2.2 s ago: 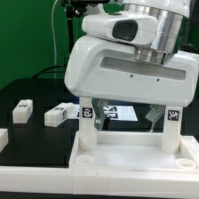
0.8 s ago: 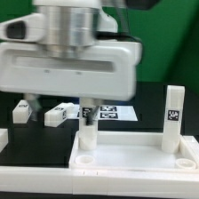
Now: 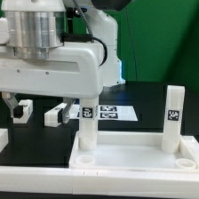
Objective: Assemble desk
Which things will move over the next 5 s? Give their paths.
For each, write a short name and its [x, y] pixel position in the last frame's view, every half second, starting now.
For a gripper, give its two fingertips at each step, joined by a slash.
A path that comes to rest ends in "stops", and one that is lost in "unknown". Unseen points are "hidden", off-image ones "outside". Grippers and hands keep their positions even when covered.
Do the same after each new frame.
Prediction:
gripper: [20, 117]/[58, 121] [13, 106]/[43, 110] [9, 105]/[36, 109] [13, 105]/[36, 108] [24, 103]/[47, 105] [29, 103]/[51, 105] [29, 107]/[53, 109] [31, 107]/[54, 109] [31, 110]/[53, 113] [37, 113]/[59, 116] [40, 115]/[63, 118]

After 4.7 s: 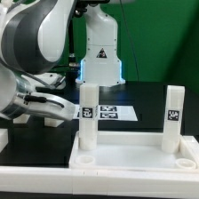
white desk leg: [59, 114] [59, 114] [60, 114] [60, 113] [53, 106] [48, 109] [43, 110] [39, 107] [39, 105] [45, 105] [80, 99]
gripper: [37, 114]/[59, 117] [40, 116]/[63, 119] [47, 117]/[57, 119] [46, 117]/[56, 118] [39, 107]/[51, 107] [34, 109]/[46, 110] [29, 105]/[42, 106] [29, 87]/[44, 87] [25, 88]/[41, 89] [32, 82]/[49, 84] [70, 74]/[89, 74]

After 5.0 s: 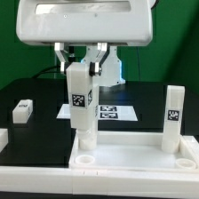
white desk leg: [80, 99] [79, 101] [101, 102] [131, 105] [151, 109] [168, 113] [187, 118] [194, 124] [192, 126] [192, 129] [191, 131]
gripper: [70, 74]/[89, 74] [70, 75]/[88, 76] [107, 77]/[127, 78] [123, 78]/[143, 78] [146, 82]/[166, 81] [172, 85]/[192, 85] [178, 89]/[197, 89] [192, 96]/outside [190, 97]/outside [188, 103]/outside [187, 104]/outside

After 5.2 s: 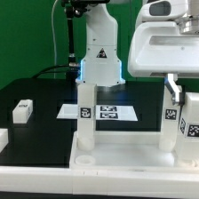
gripper: [187, 104]/outside [172, 103]/outside [175, 87]/outside [169, 96]/outside [173, 100]/outside [182, 103]/outside [188, 103]/outside [183, 103]/outside [188, 103]/outside [193, 103]/outside [194, 103]/outside

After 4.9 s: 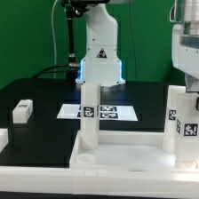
white desk leg: [189, 130] [186, 130] [185, 130] [186, 130] [187, 130] [183, 129] [183, 129] [182, 130] [184, 131] [186, 131] [187, 131]
white desk top: [134, 152] [134, 152] [134, 152] [134, 152] [134, 152] [127, 152] [127, 152] [127, 152] [129, 152] [130, 153] [131, 153]
gripper: [195, 103]/outside [184, 101]/outside [177, 102]/outside [170, 103]/outside [166, 105]/outside [178, 106]/[197, 107] [177, 106]/[197, 108] [177, 107]/[196, 110] [181, 106]/[196, 111] [184, 106]/[195, 111] [179, 104]/outside

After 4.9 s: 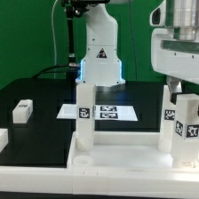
gripper: [179, 104]/outside [176, 105]/outside [173, 106]/outside [169, 108]/outside [175, 109]/outside [179, 109]/outside [176, 110]/[194, 113] [180, 110]/[193, 114] [185, 110]/[192, 114] [179, 108]/[197, 117] [172, 108]/outside

